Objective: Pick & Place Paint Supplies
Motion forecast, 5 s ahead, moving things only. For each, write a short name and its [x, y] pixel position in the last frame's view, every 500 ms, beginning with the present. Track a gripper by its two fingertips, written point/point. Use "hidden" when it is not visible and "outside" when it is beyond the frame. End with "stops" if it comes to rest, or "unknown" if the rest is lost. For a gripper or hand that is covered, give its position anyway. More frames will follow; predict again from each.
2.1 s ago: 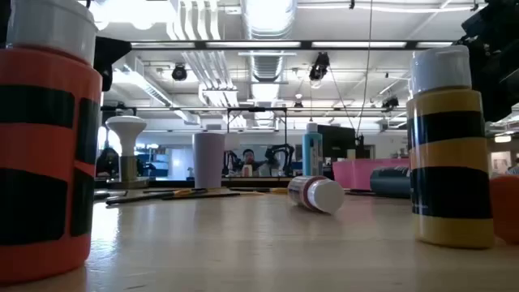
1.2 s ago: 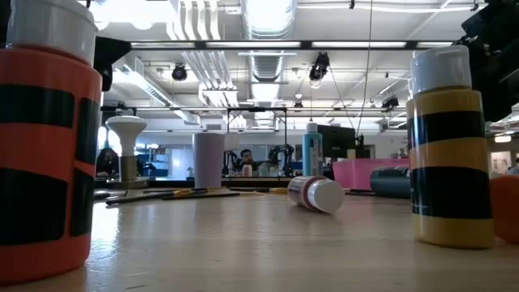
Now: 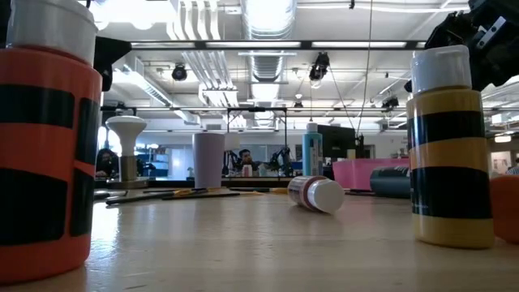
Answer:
robot's right gripper: [406, 87]/[406, 87] [390, 68]/[390, 68] [383, 54]/[383, 54] [369, 13]/[368, 14] [346, 11]/[343, 21] [362, 43]/[358, 53] [356, 64]/[350, 70] [331, 103]/[326, 102] [342, 155]/[334, 152] [341, 180]/[334, 176] [338, 191]/[332, 187]

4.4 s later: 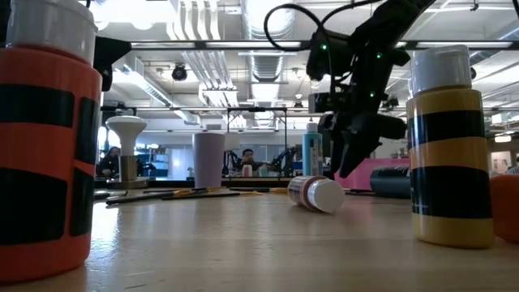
black paintbrush: [350, 191] [350, 191] [350, 191] [350, 188] [347, 167] [329, 125] [311, 82] [307, 66] [299, 48] [293, 38] [290, 35]
robot's left gripper: [137, 62]/[136, 61] [137, 62]/[136, 61] [137, 62]/[136, 62] [137, 62]/[136, 62] [137, 62]/[136, 61] [137, 66]/[136, 65] [137, 49]/[136, 48] [136, 34]/[135, 33] [150, 36]/[149, 35] [201, 40]/[198, 32] [256, 28]/[254, 19]
robot's right gripper: [341, 177]/[333, 172] [339, 189]/[333, 185] [339, 198]/[335, 195] [335, 195]/[335, 195] [328, 164]/[328, 164] [303, 91]/[303, 91] [284, 53]/[284, 53] [278, 27]/[278, 27] [275, 3]/[275, 3] outside outside

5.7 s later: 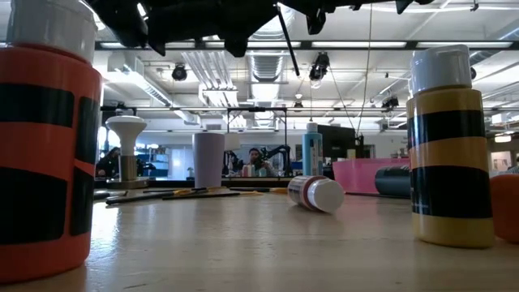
black paintbrush: [285, 31] [285, 31] [286, 29] [286, 36] [264, 61] [241, 86] [219, 111] [214, 128] [211, 140] hidden hidden
robot's left gripper: [281, 12]/[279, 2] [281, 8]/[280, 0] [281, 6]/[281, 5] [281, 13]/[281, 12] [265, 39]/[265, 39] [238, 70]/[238, 69] [222, 84]/[223, 84] [215, 102]/[216, 102] [213, 115]/[213, 115] [213, 132]/[214, 132] [213, 133]/[215, 133]
robot's right gripper: outside outside outside outside [322, 43]/[323, 51] [352, 78]/[358, 82] [365, 76]/[371, 79] [366, 77]/[371, 80] [362, 71]/[369, 76] stops

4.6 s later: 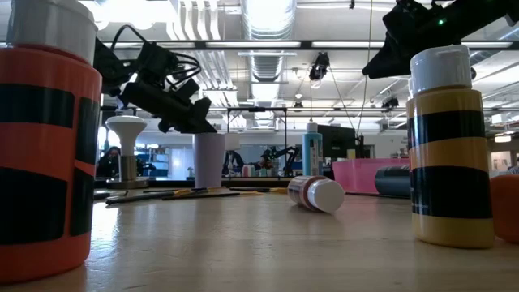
robot's left gripper: [213, 133]/[214, 133] [212, 133]/[215, 133] [216, 111]/[220, 110] [221, 51]/[222, 46] [218, 8]/outside [223, 21]/[220, 12] [222, 29]/[220, 21] [210, 97]/[209, 96] [220, 148]/[218, 150] [218, 173]/[216, 174] [223, 184]/[221, 185]
robot's right gripper: [363, 73]/[368, 77] [363, 73]/[368, 77] [362, 73]/[369, 77] [364, 76]/[369, 79] [356, 80]/[360, 82] [348, 99]/[351, 100] [339, 94]/[341, 94] [331, 83]/[333, 84] stops

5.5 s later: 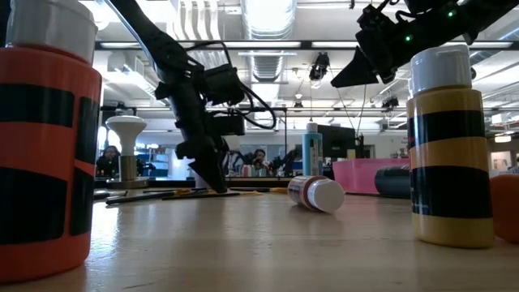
thin black paintbrush: [197, 191] [197, 192] [202, 142] [214, 98] [221, 86] [218, 105] [218, 128] [214, 141] hidden hidden hidden
robot's left gripper: [222, 194]/[221, 195] [222, 194]/[222, 194] [234, 133]/[234, 133] [249, 55]/[249, 55] [232, 58]/[233, 58] [227, 75]/[227, 75] [230, 103]/[230, 103] [225, 115]/[225, 115] [226, 127]/[226, 127] [225, 128]/[228, 128] [228, 84]/[232, 83]

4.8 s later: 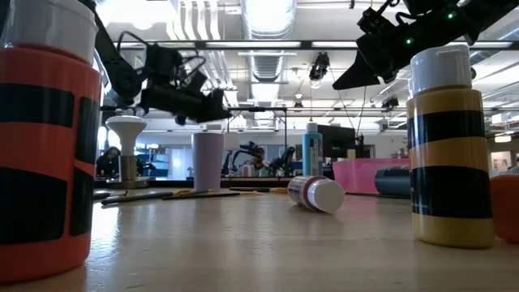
robot's left gripper: [227, 114]/[231, 113] [238, 33]/[239, 29] [224, 9]/[228, 6] [170, 57]/[176, 57] [166, 96]/[173, 96] [210, 87]/[215, 84] stops
robot's right gripper: [333, 87]/[336, 88] [333, 87]/[337, 88] [333, 87]/[337, 88] [333, 87]/[336, 87] [334, 89]/[336, 90] [325, 137]/[330, 138] [327, 163]/[330, 161] [329, 169]/[328, 165] [328, 172]/[326, 168] [327, 175]/[325, 172] [332, 188]/[329, 183]

